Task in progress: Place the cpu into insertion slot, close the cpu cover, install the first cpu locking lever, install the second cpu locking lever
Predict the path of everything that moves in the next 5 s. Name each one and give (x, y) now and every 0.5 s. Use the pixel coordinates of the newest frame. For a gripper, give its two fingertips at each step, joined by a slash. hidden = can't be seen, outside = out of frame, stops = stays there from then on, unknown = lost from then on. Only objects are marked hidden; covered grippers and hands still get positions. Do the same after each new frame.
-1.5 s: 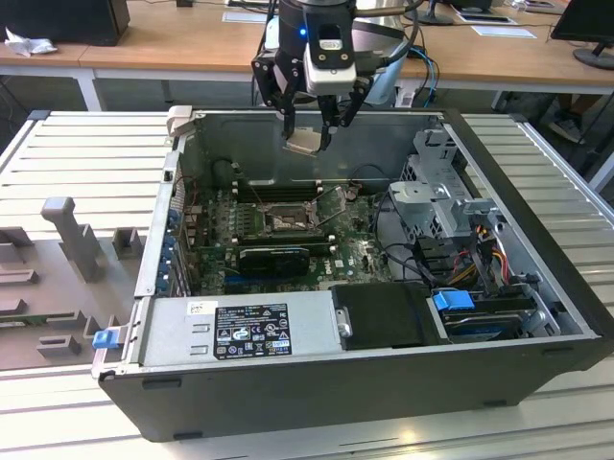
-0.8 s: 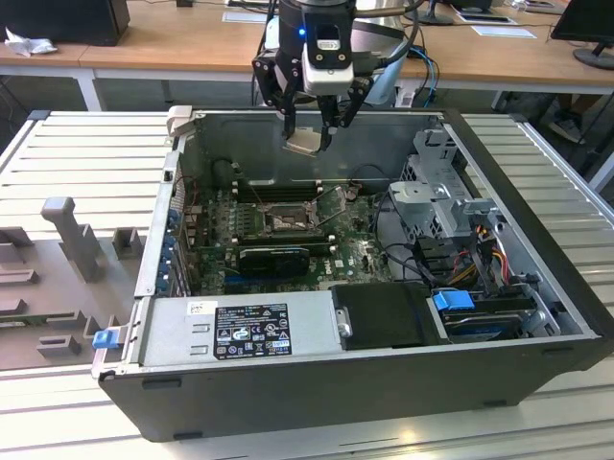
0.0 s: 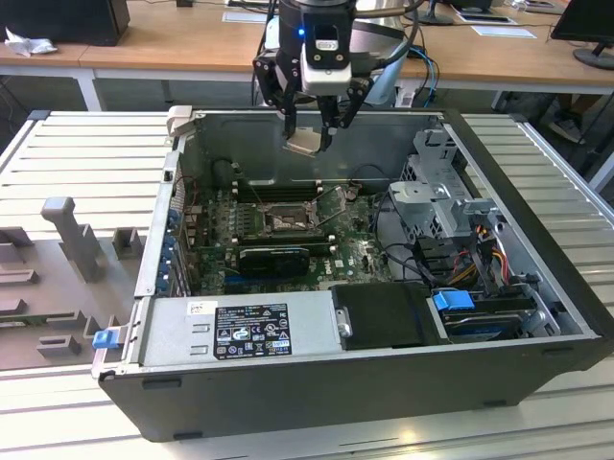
gripper: (323, 148)/(292, 138) (323, 149)/(293, 138) (323, 151)/(295, 139) (323, 155)/(296, 143) (323, 157)/(296, 144) (323, 158)/(298, 144) (323, 159)/(300, 144) stops

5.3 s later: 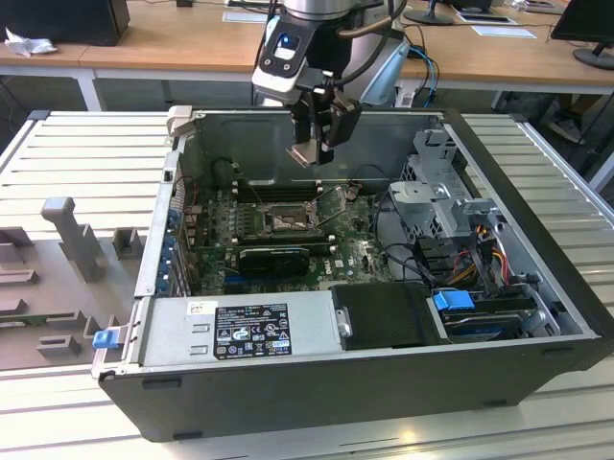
silver CPU chip: (306, 153) (306, 153) (306, 154) (306, 155) (306, 157) (306, 159) (306, 161) (306, 164) (306, 166) (305, 169) (305, 171)
gripper: (322, 163)/(304, 145) (322, 164)/(305, 146) (321, 165)/(306, 146) (321, 166)/(308, 147) (320, 168)/(309, 149) (319, 171)/(309, 151) (319, 173)/(309, 153) (319, 175)/(309, 156) (318, 177)/(309, 157) (318, 180)/(309, 161) (318, 182)/(309, 163)

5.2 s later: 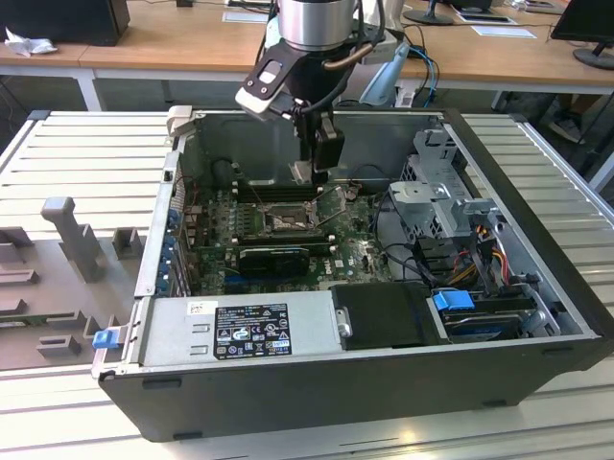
silver CPU chip: (305, 172) (305, 174) (305, 174) (304, 176) (304, 178) (304, 180) (304, 182) (304, 183) (304, 186) (303, 188) (302, 191)
gripper: (318, 183)/(308, 163) (317, 185)/(308, 165) (317, 186)/(308, 166) (317, 187)/(308, 168) (317, 189)/(308, 170) (317, 191)/(308, 171) (316, 192)/(307, 173) (316, 194)/(307, 174) (316, 196)/(307, 176) (315, 199)/(307, 179) (314, 201)/(309, 181)

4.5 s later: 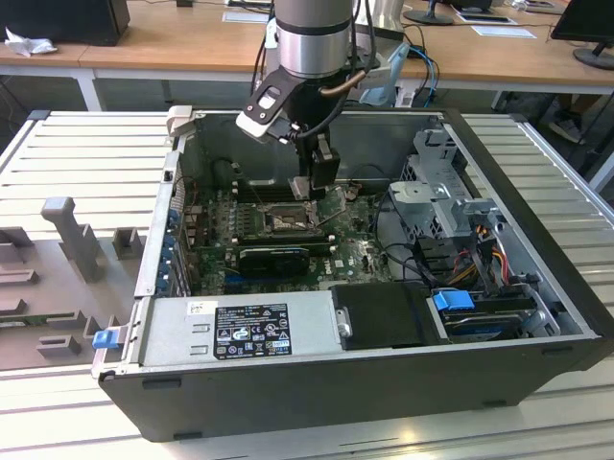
silver CPU chip: (303, 188) (302, 191) (302, 194) (301, 197) (300, 200) (294, 204) (290, 207) (288, 210) stops
gripper: (315, 199)/(307, 179) (314, 201)/(309, 181) (314, 203)/(309, 182) (312, 208)/(308, 188) (307, 215)/(304, 194) (299, 219)/(296, 198) (296, 217)/(293, 198) (292, 222)/(290, 203) (291, 225)/(289, 205) stops

